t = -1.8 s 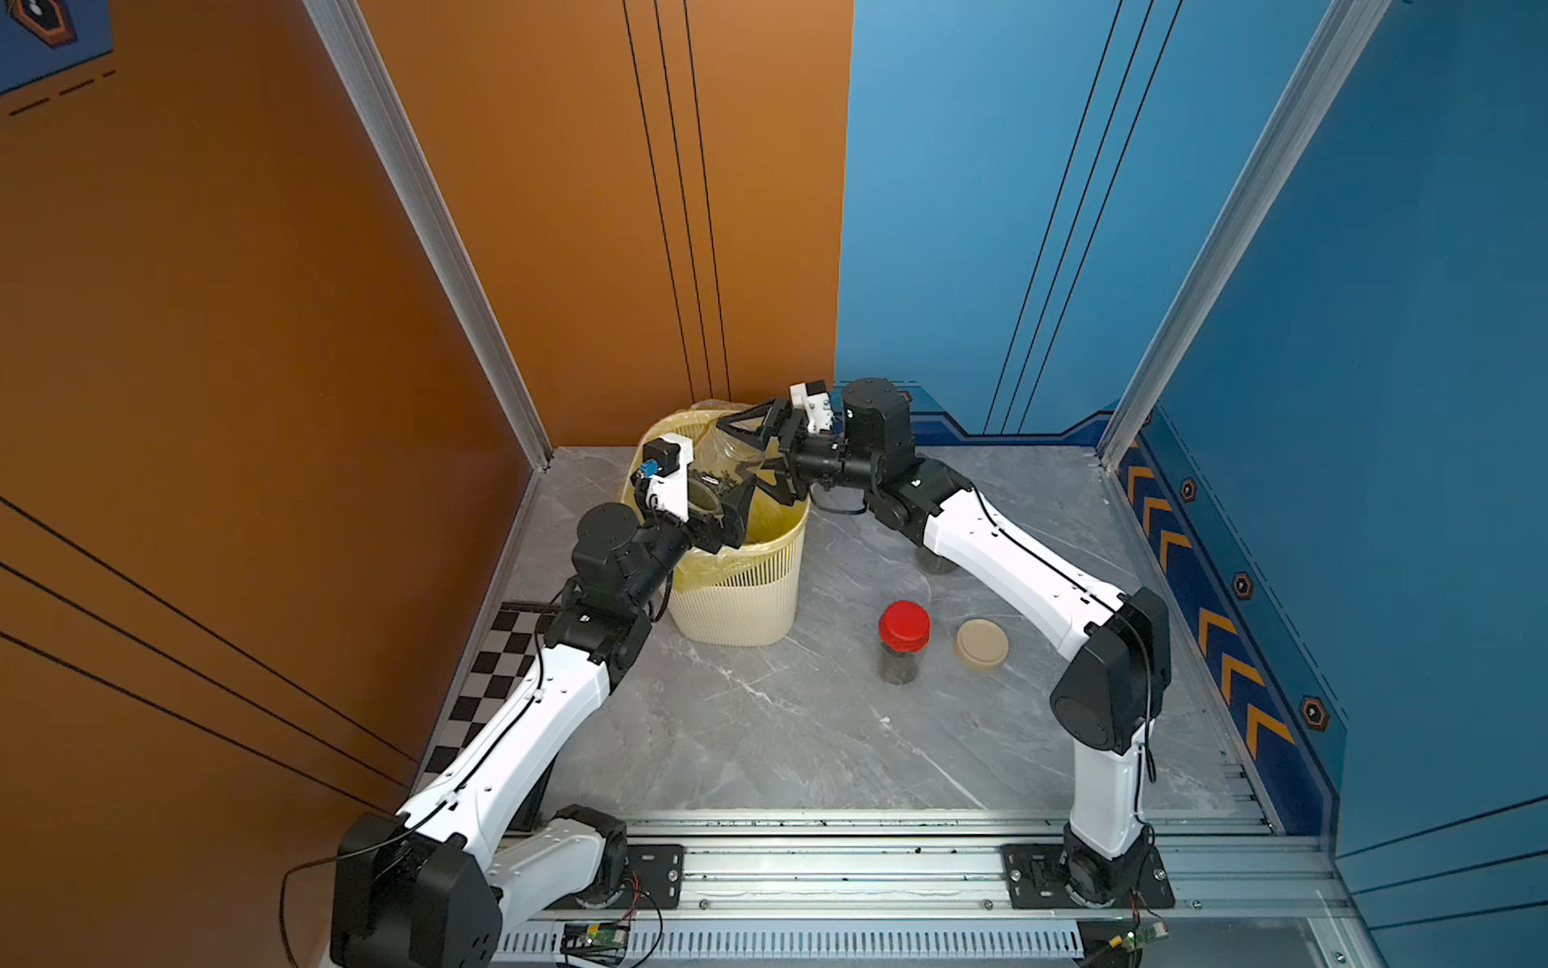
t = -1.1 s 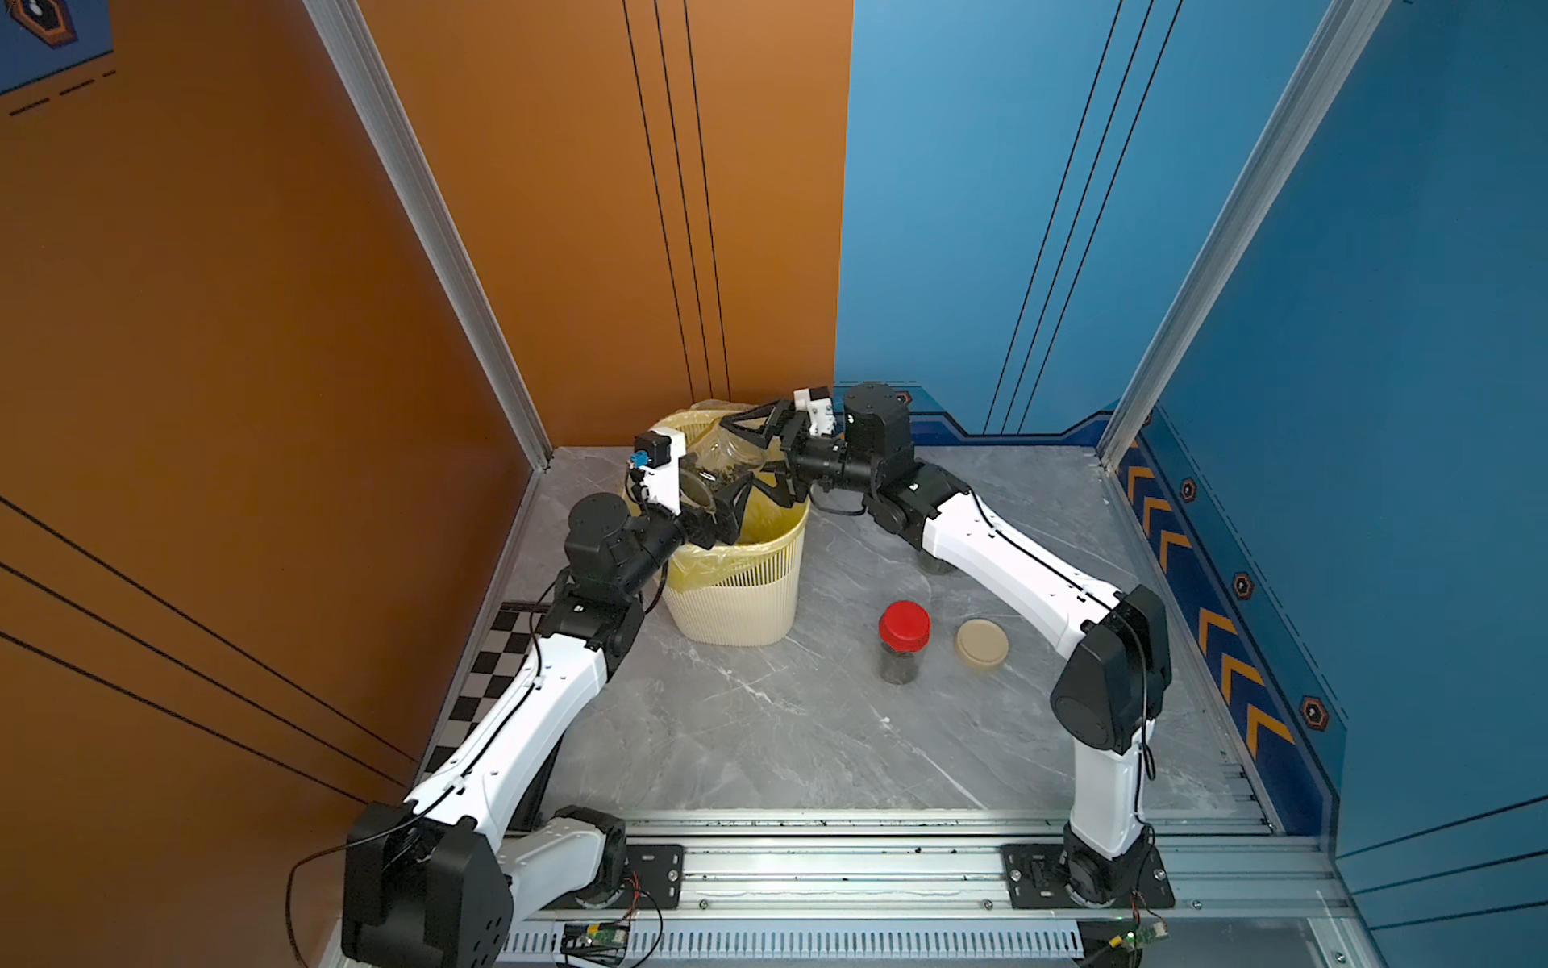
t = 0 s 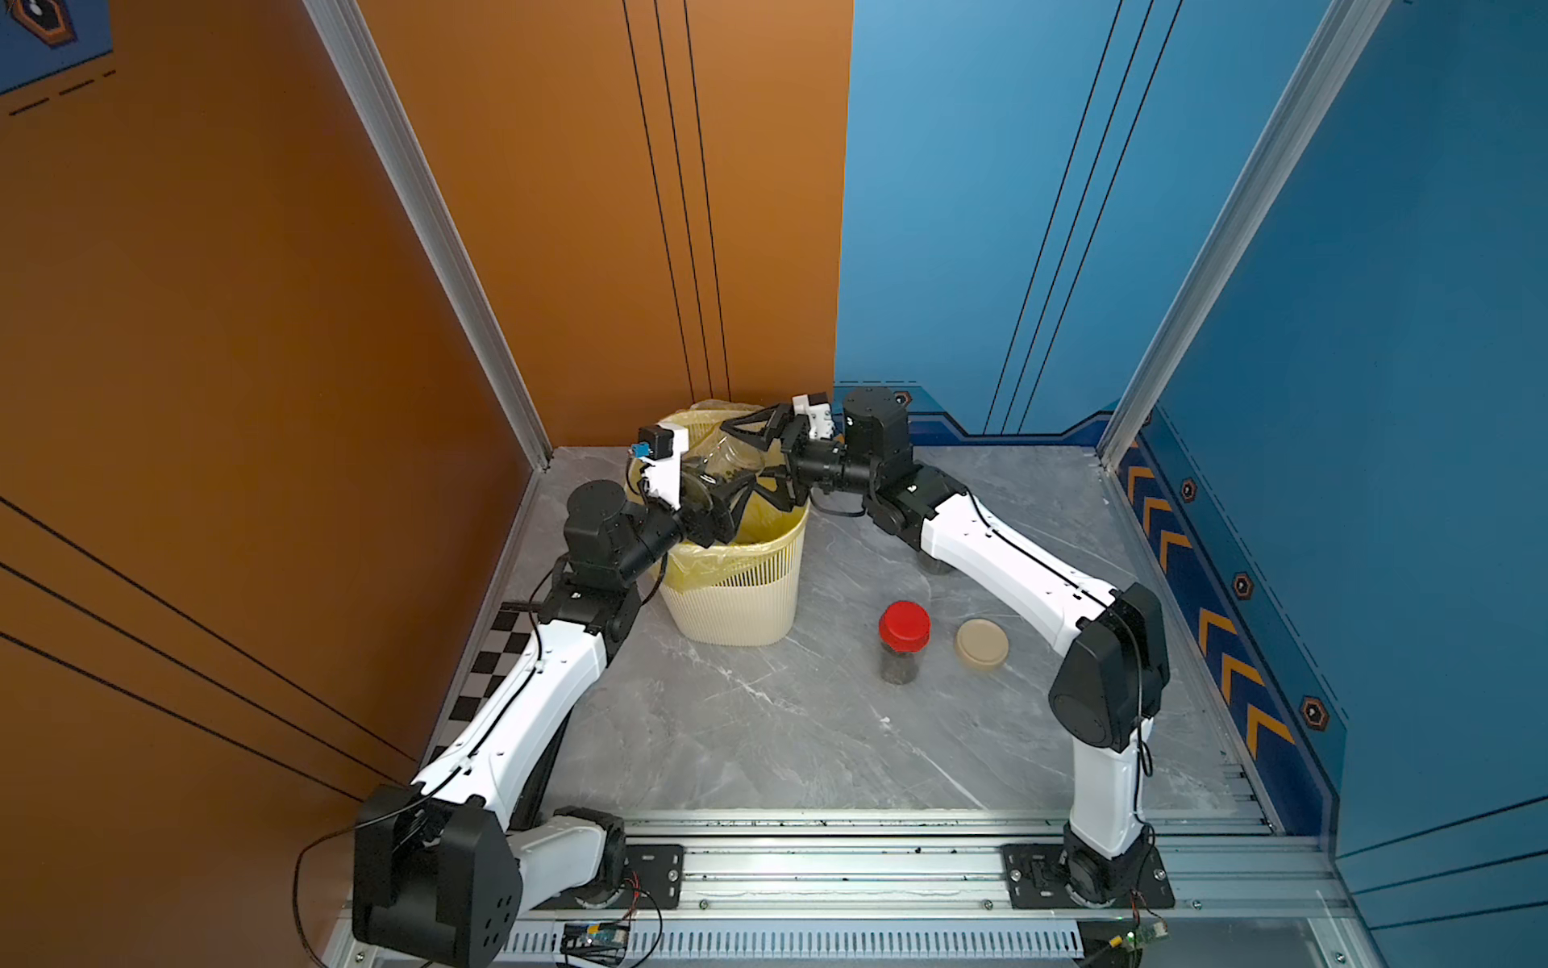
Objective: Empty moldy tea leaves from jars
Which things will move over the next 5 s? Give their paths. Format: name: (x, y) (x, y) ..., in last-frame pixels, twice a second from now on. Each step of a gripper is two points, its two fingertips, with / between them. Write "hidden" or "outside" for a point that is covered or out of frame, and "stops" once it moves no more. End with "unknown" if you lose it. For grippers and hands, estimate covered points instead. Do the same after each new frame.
robot's left gripper: (705, 458)/(753, 478) (707, 463)/(753, 482) (703, 455)/(751, 472) (691, 461)/(741, 474) (680, 489)/(732, 492) (678, 493)/(730, 487) (678, 491)/(731, 481) (688, 489)/(739, 477) (701, 491)/(749, 478) stops
robot's right gripper: (724, 427)/(738, 473) (723, 426)/(740, 478) (738, 415)/(752, 467) (755, 392)/(763, 444) (772, 401)/(792, 431) (774, 439)/(815, 411) (753, 494)/(783, 434) (727, 522)/(748, 455) (723, 515)/(743, 445) (717, 511)/(733, 442) (716, 512)/(730, 444)

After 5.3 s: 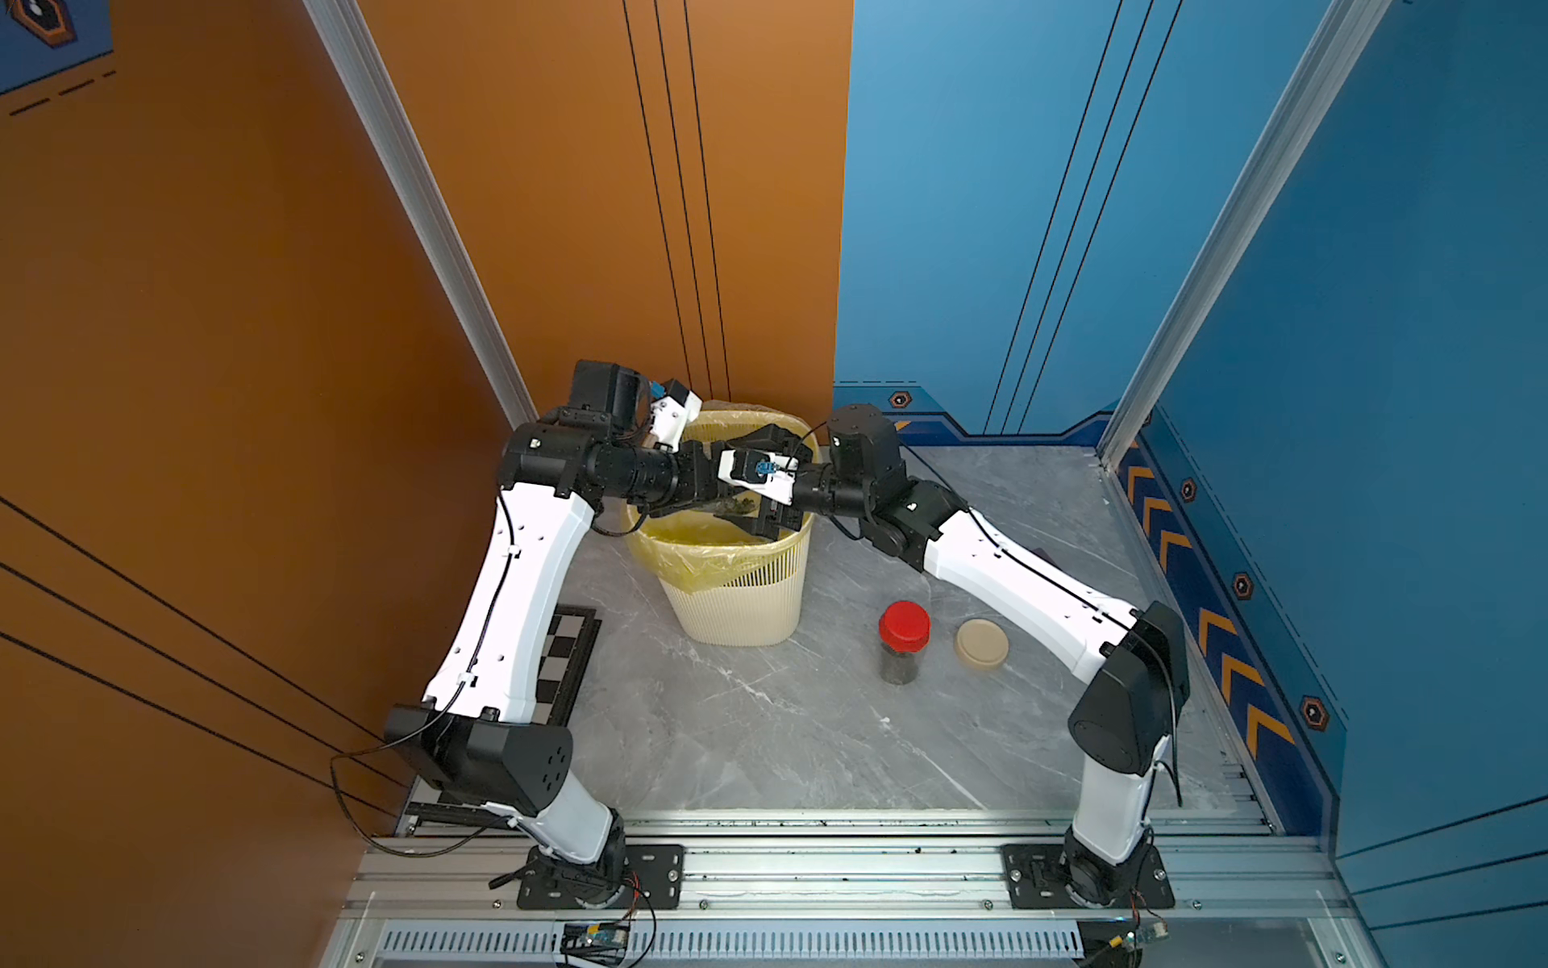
clear open jar: (735, 482) (735, 482) (736, 481) (738, 479) (740, 482) (740, 480) (736, 469) (731, 436) (729, 402) (734, 393) (743, 399)
robot's left gripper: (709, 495)/(756, 482) (709, 496)/(755, 482) (709, 496)/(755, 483) (717, 494)/(761, 480) (721, 496)/(764, 484) (720, 499)/(763, 486) (716, 497)/(761, 485) (671, 488)/(723, 477) (635, 498)/(692, 486) (626, 496)/(681, 481) (613, 498)/(669, 481)
robot's right gripper: (716, 512)/(728, 446) (715, 513)/(726, 446) (714, 513)/(725, 447) (715, 511)/(728, 444) (716, 513)/(727, 448) (717, 514)/(728, 449) (723, 496)/(739, 434) (711, 467)/(736, 417) (701, 419)/(732, 397) (704, 396)/(731, 388) (721, 413)/(752, 389)

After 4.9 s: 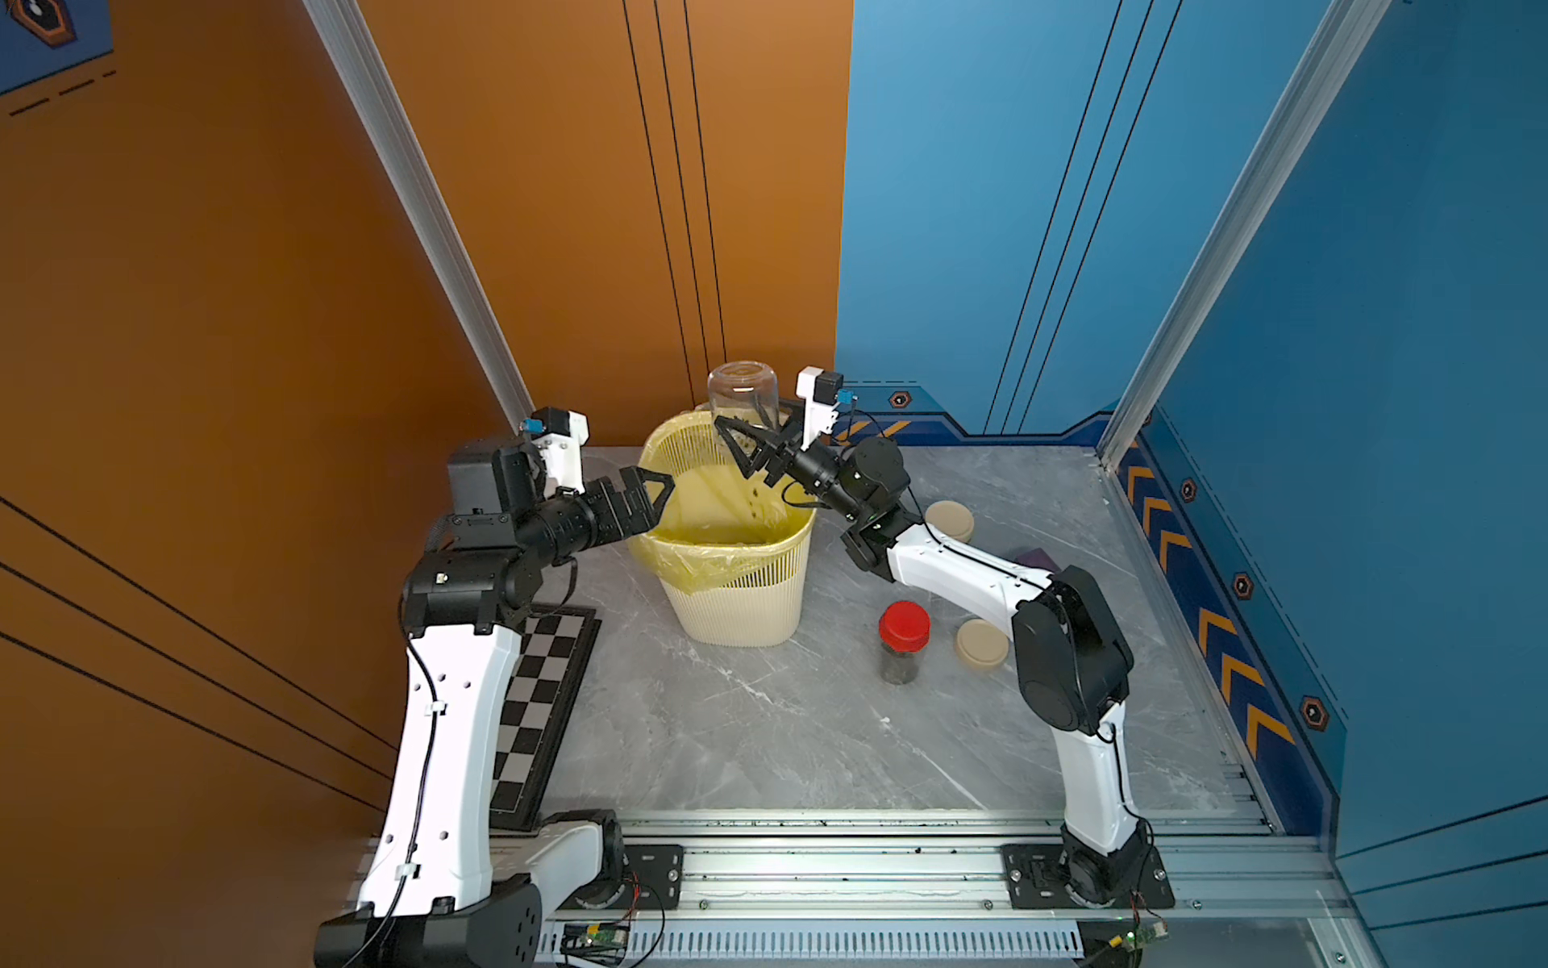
clear open jar: (743, 402) (745, 388) (740, 396) (730, 415) (728, 423) (726, 419) (726, 442) (726, 465) (718, 471) (707, 450) (713, 433)
robot's left gripper: (614, 499)/(670, 482) (645, 486)/(694, 472) (684, 427)/(725, 420) (712, 412)/(752, 409) (722, 420)/(759, 420) (716, 414)/(752, 412) (710, 416)/(758, 422) (747, 454)/(796, 491) (688, 433)/(746, 449) (686, 444)/(718, 412) (695, 430)/(721, 393)
robot's right gripper: (719, 417)/(750, 394) (718, 408)/(750, 380) (716, 417)/(752, 383) (704, 448)/(740, 410) (701, 456)/(737, 417) (710, 458)/(748, 416) (772, 464)/(812, 426) (815, 466)/(856, 430) (819, 461)/(861, 429) (820, 456)/(860, 424) (755, 460)/(790, 423)

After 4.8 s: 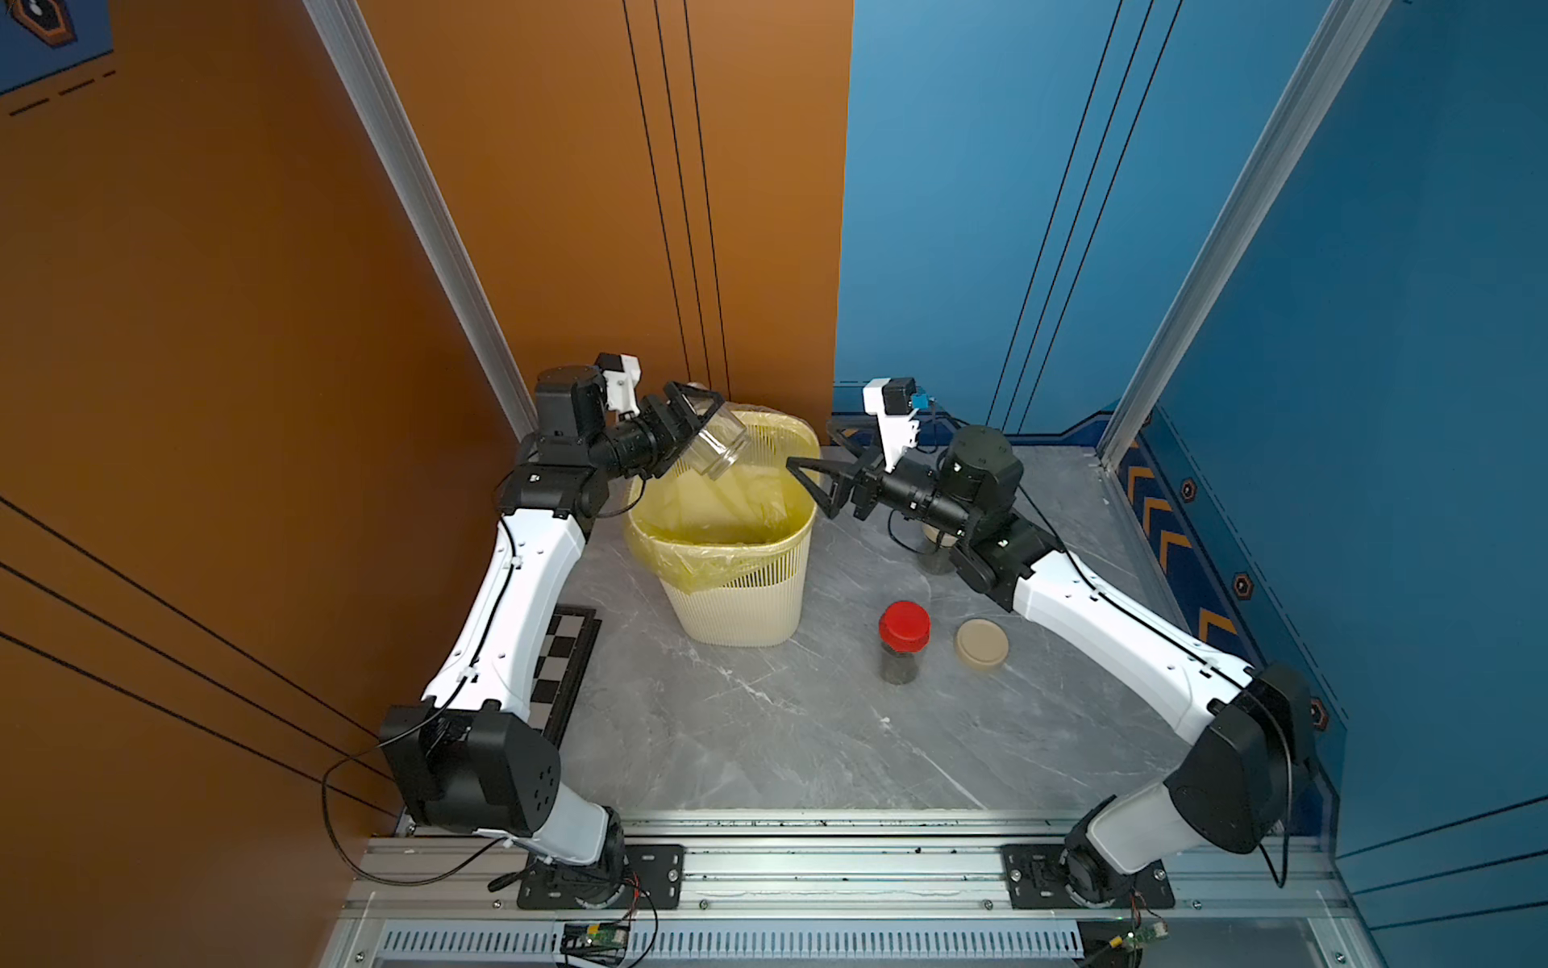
clear open jar: (709, 436) (718, 428) (723, 443) (721, 436) (721, 436) (729, 434) (735, 433) (737, 433) (738, 433) (738, 431) (784, 413)
robot's left gripper: (693, 432)/(721, 398) (702, 430)/(724, 389) (713, 464)/(724, 414) (693, 446)/(695, 392) (707, 445)/(708, 392) (724, 445)/(724, 392) (729, 446)/(728, 393) (732, 447)/(731, 395) (734, 448)/(731, 396) (733, 445)/(728, 388) (712, 440)/(705, 384)
robot's right gripper: (789, 461)/(826, 428) (726, 453)/(759, 417) (700, 459)/(736, 421) (697, 465)/(737, 425) (696, 467)/(735, 427) (697, 463)/(735, 424) (698, 462)/(736, 423) (702, 455)/(735, 421) (704, 455)/(736, 421) (706, 455)/(737, 422) (746, 439)/(777, 414)

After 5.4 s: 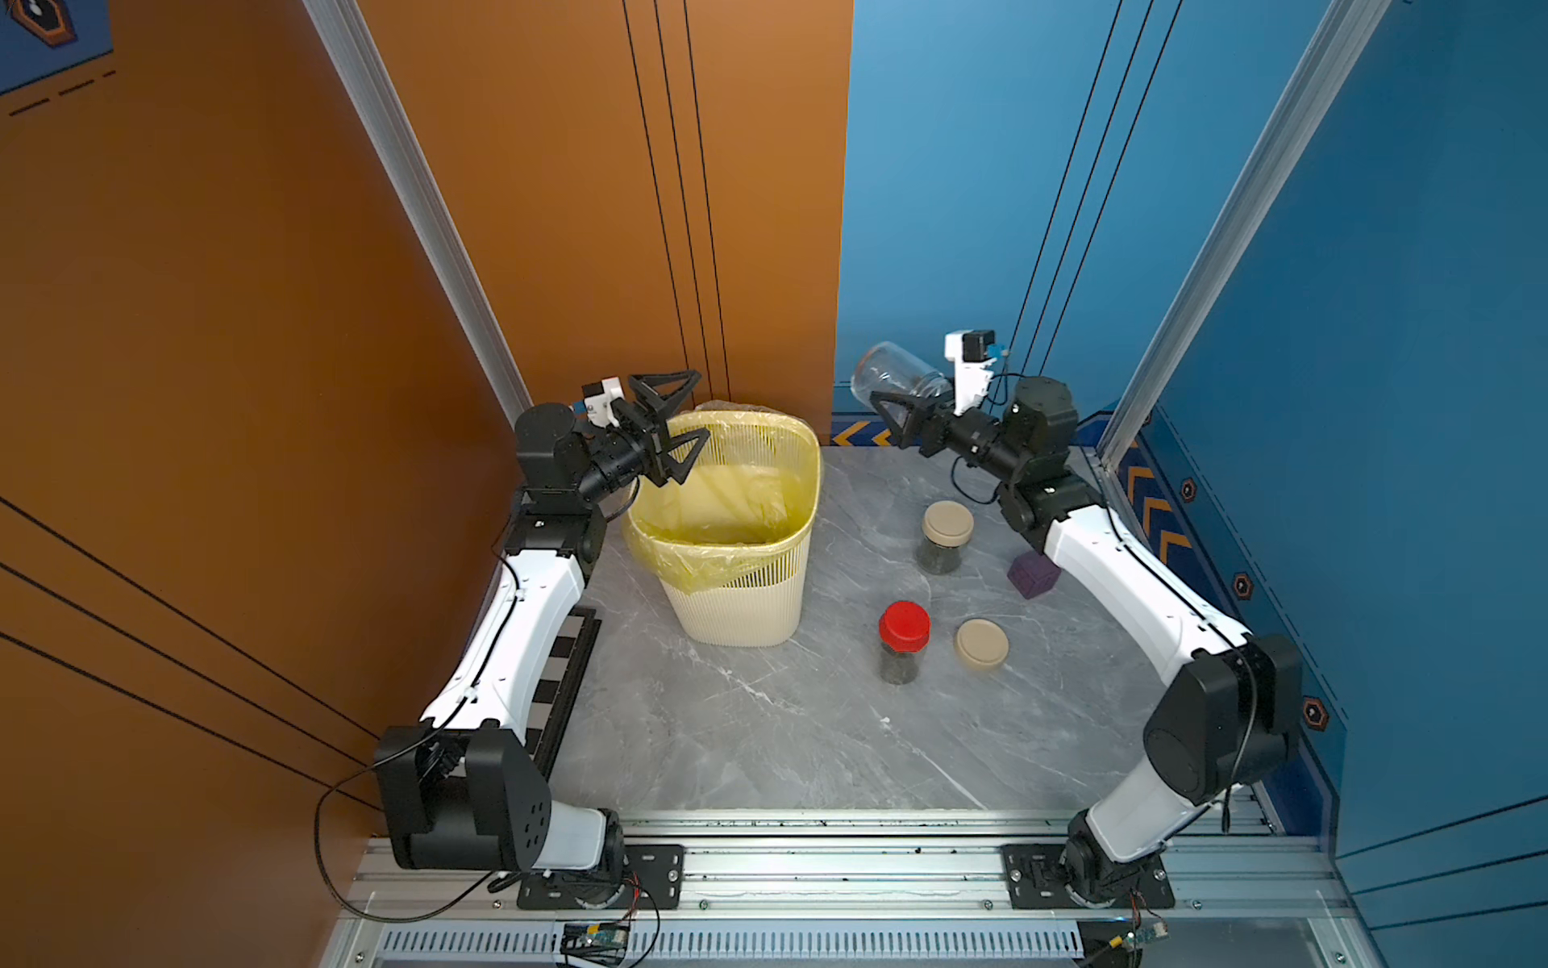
clear open jar: (900, 382) (1062, 409) (1085, 437) (1103, 477) (1097, 521) (1093, 539) (1089, 549) stops
robot's left gripper: (706, 429)/(697, 374) (696, 410)/(686, 356) (671, 411)/(663, 360) (672, 421)/(668, 375) (673, 426)/(670, 381) (674, 428)/(671, 384) (679, 430)/(677, 385) (690, 433)/(689, 388) (696, 434)/(694, 389) (700, 442)/(698, 396) (743, 507)/(775, 477)
robot's right gripper: (872, 395)/(908, 381) (1031, 411)/(1076, 415) (1068, 435)/(1110, 453) (1076, 491)/(1127, 502) (1076, 532)/(1130, 536) (1073, 541)/(1124, 546) (1074, 541)/(1123, 550) (1069, 540)/(1122, 551) (1070, 538)/(1127, 551) (1097, 474)/(1158, 493) (998, 496)/(1057, 507)

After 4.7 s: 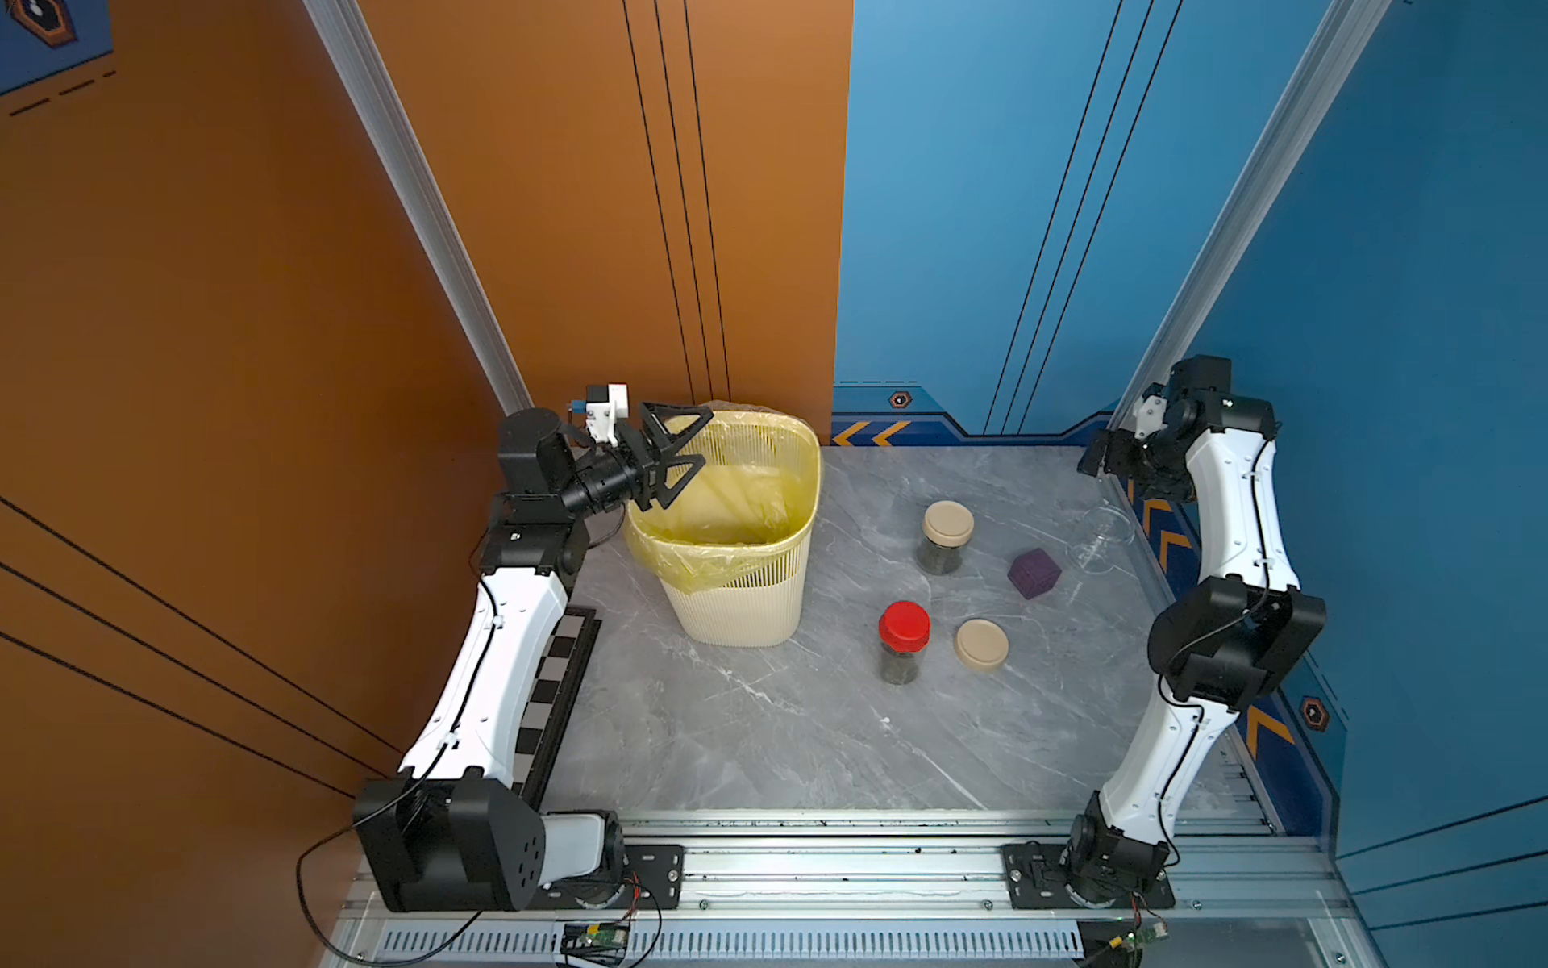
jar with beige lid: (943, 537) (943, 537) (943, 537) (943, 537) (943, 537) (943, 537) (945, 532) (950, 511) (947, 454) (901, 420) (838, 401)
robot's left gripper: (703, 457)/(710, 413) (765, 542)/(814, 540) (794, 635)/(847, 679) (791, 656)/(842, 706) (802, 656)/(854, 706) (805, 654)/(856, 703) (798, 644)/(851, 691) (781, 627)/(837, 667) (731, 552)/(792, 581) (705, 508)/(766, 537) (691, 481)/(751, 510)
robot's right gripper: (1080, 467)/(1141, 486) (961, 513)/(1019, 520) (928, 515)/(985, 517) (923, 518)/(979, 517) (918, 535)/(971, 534) (920, 535)/(968, 534) (921, 535)/(969, 533) (928, 508)/(978, 506) (930, 445)/(983, 449) (894, 397)/(942, 412) (825, 377)/(865, 399)

